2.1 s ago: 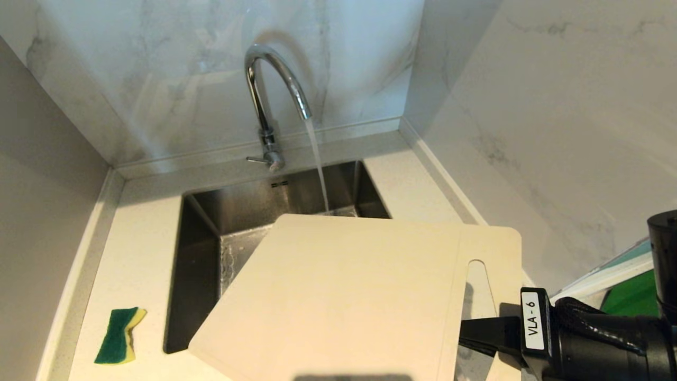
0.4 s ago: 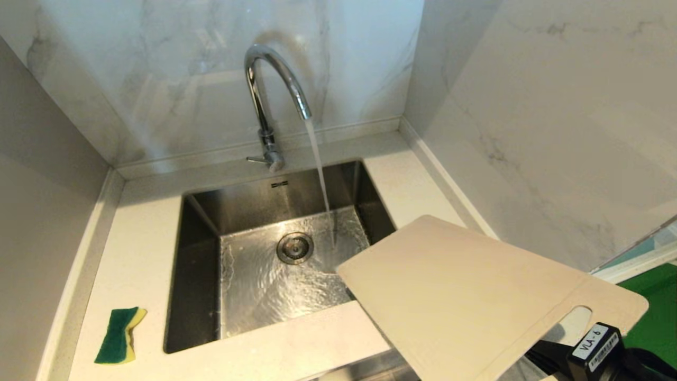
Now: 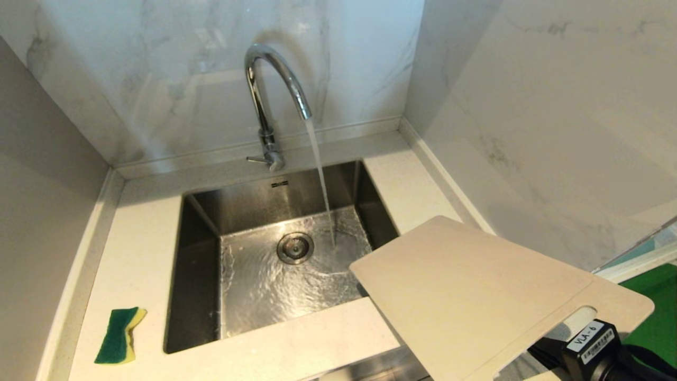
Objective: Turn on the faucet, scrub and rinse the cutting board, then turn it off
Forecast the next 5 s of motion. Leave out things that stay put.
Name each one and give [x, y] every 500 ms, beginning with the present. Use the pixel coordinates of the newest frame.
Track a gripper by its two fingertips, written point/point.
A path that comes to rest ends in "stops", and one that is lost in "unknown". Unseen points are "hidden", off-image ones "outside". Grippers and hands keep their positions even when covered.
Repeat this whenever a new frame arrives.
beige cutting board: [481, 303] [493, 312] [491, 321] [478, 320] [460, 319] [458, 320] [459, 317] [459, 313] [457, 311] [455, 309] [447, 304]
robot's right gripper: [532, 345]/[529, 339] [544, 373]/[542, 366] outside outside outside outside outside outside outside outside outside

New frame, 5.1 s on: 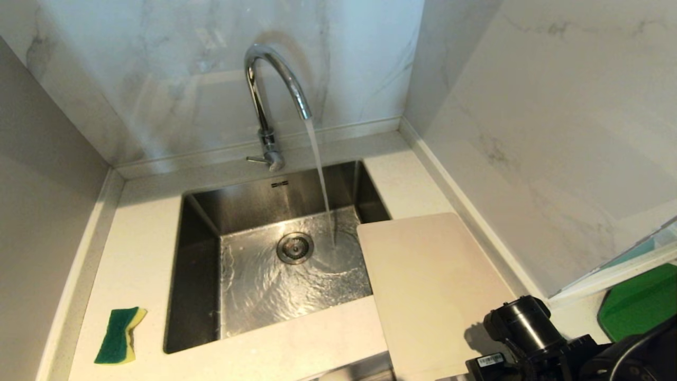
beige cutting board: [444, 303] [438, 300] [435, 298] [432, 295] [428, 296] [424, 297] stops
robot's right gripper: outside outside outside outside outside outside outside outside/[437, 377] outside/[442, 373] outside/[443, 371] outside/[444, 364]

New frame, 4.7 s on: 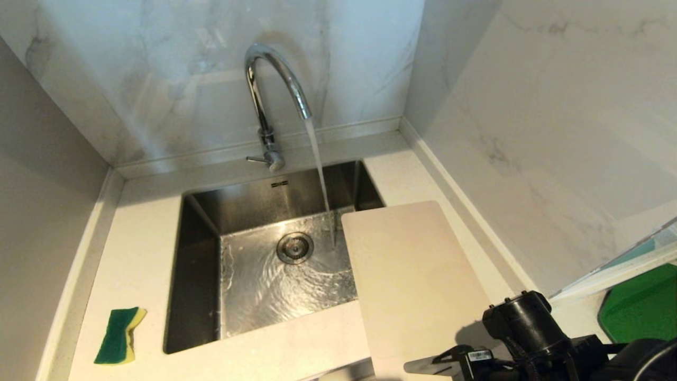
robot's right gripper: outside/[440, 368] outside/[444, 366] outside outside [536, 364]/[537, 363] outside outside outside outside outside outside

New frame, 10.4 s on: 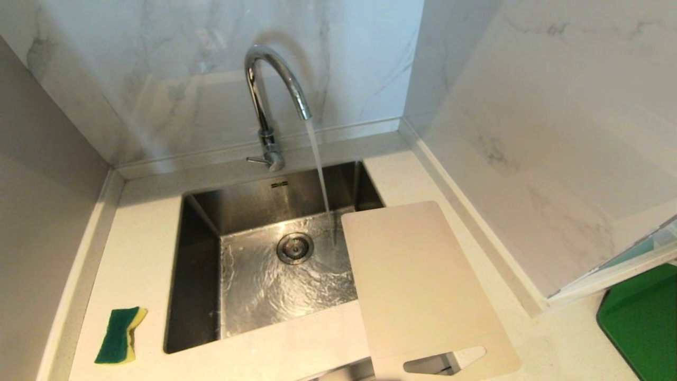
robot's left gripper: outside outside outside [9, 277]/[10, 278] [67, 256]/[68, 257] [132, 229]/[133, 230] [200, 197]/[201, 197] [242, 186]/[243, 186] [253, 168]/[254, 168] [263, 161]/[263, 161] [266, 168]/[267, 168]

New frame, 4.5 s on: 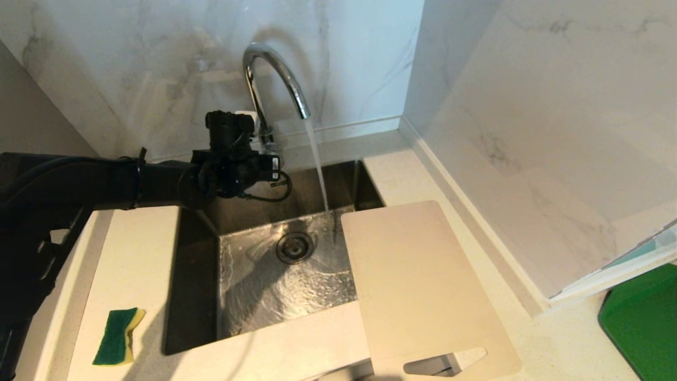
robot's left gripper: [263, 161]/[263, 161] [267, 167]/[267, 167] [266, 167]/[267, 167] [264, 168]/[264, 168] [257, 167]/[258, 167] [255, 162]/[256, 162] [255, 159]/[256, 159] [250, 148]/[251, 148] [250, 148]/[251, 148] [247, 129]/[247, 129] [253, 150]/[253, 150]

